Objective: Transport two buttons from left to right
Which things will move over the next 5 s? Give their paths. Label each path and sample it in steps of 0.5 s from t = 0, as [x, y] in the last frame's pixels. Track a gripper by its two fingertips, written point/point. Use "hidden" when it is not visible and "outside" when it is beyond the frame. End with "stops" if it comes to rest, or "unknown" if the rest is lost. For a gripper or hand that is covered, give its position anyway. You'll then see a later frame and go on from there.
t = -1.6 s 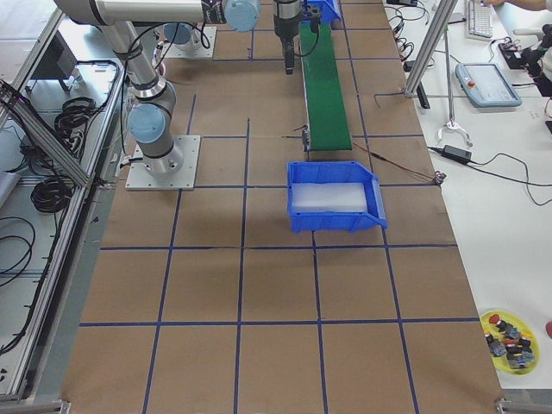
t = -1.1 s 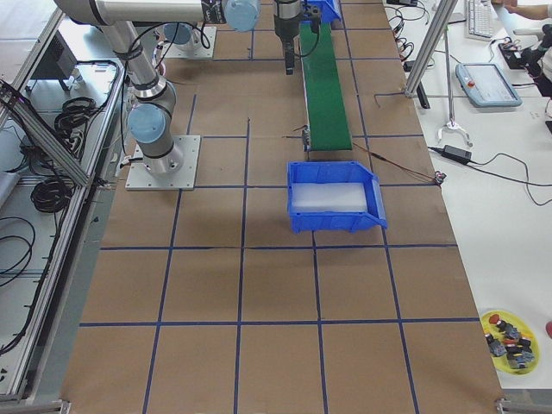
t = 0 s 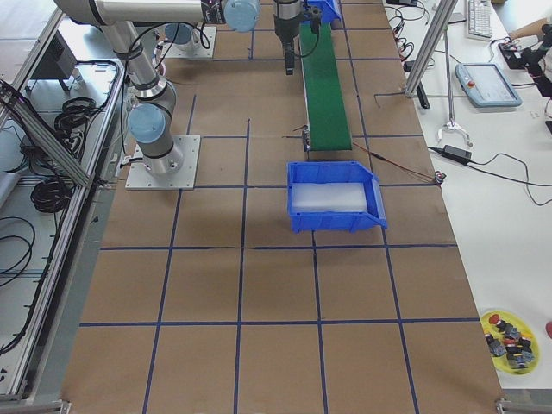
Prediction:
robot's left gripper: outside outside outside outside outside/[294, 1] [292, 5]/[293, 14] [292, 10]/[292, 18] [293, 12]/[293, 17] [297, 1]/[298, 5] outside outside

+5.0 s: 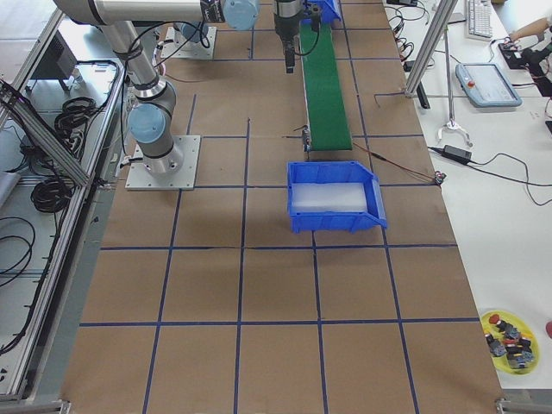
yellow-capped push button: hidden hidden [314, 23] [315, 29] [316, 32] [316, 34] [317, 36] [318, 39] [318, 42] [318, 46] [318, 49]
robot's left gripper: outside [321, 9]/[322, 13] [315, 25]/[316, 29] [314, 33]/[315, 37] [317, 23]/[320, 32] [319, 10]/[322, 19] outside/[322, 0] outside outside outside/[314, 8] [311, 8]/[312, 17]

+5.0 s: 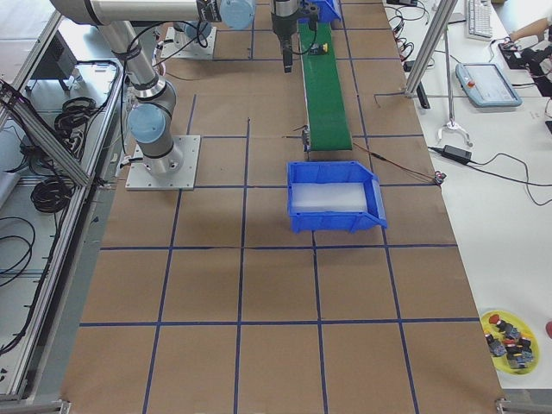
yellow-capped push button: [318, 49] [319, 52] [319, 54] [320, 57] [321, 60] [321, 63] [321, 67] [322, 70] [322, 73] [323, 76] [323, 79]
robot's left gripper: [311, 8]/[312, 17] [312, 10]/[312, 17] [314, 7]/[314, 11] outside outside outside [321, 9]/[322, 12] [316, 19]/[317, 22] [317, 25]/[317, 28] [317, 25]/[318, 30] [319, 15]/[320, 25]

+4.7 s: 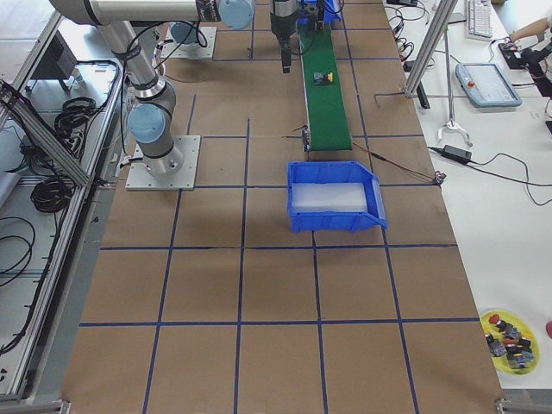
yellow-capped push button: [323, 78] [323, 81] [324, 84] [324, 88] [325, 91] [326, 95] [326, 99] [327, 103] [327, 106] [328, 110] [328, 113]
red-capped push button: [316, 27] [316, 29] [316, 32] [317, 34] [317, 37] [318, 40] hidden hidden hidden hidden hidden
robot's left gripper: [318, 22]/[319, 30] [316, 9]/[317, 19] outside/[305, 7] outside/[296, 3] stops
robot's right gripper: [285, 55]/[286, 73] [284, 55]/[286, 72] [284, 55]/[286, 72] [284, 55]/[286, 72] [284, 55]/[286, 73] [284, 56]/[286, 73] [286, 57]/[288, 74] [308, 73]/[311, 90] [332, 85]/[335, 102] [330, 100]/[333, 116] [327, 103]/[331, 120]

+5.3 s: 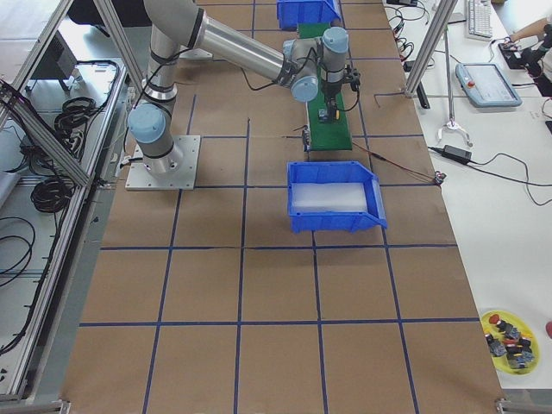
yellow-capped push button: [329, 115] [330, 117] [332, 123] [333, 133] [327, 159] [320, 185] [315, 195] [311, 200] stops
red-capped push button: hidden hidden hidden hidden hidden [322, 72] [322, 74] [323, 76] [323, 79] [323, 82] [324, 85]
robot's right gripper: [326, 109]/[329, 124] [327, 117]/[328, 126] [330, 114]/[330, 122] [330, 136]/[333, 145] [325, 164]/[328, 174] [319, 184]/[322, 193] [312, 197]/[315, 206] [310, 196]/[312, 208] [317, 186]/[322, 208] [334, 155]/[338, 177] [341, 104]/[343, 124]

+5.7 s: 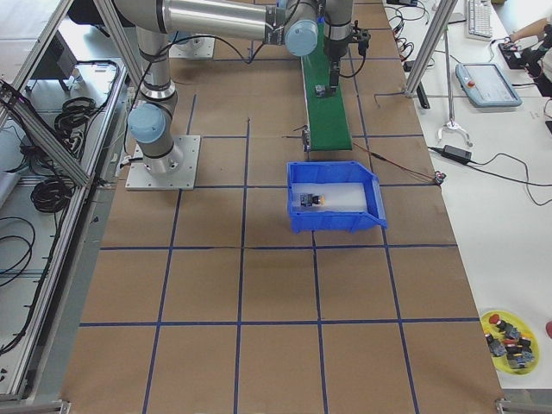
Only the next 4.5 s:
red-capped push button: [325, 91] [326, 94] [326, 97] [326, 101] [327, 105] [328, 109] [328, 112] [330, 114] [332, 115] [335, 116]
robot's right gripper: [333, 74]/[333, 91] [332, 83]/[332, 100] [331, 94]/[331, 111] [331, 99]/[330, 116] [331, 96]/[330, 114] [327, 99]/[326, 118] [326, 104]/[325, 122] [326, 110]/[326, 126] [325, 123]/[326, 130] [331, 117]/[332, 125]

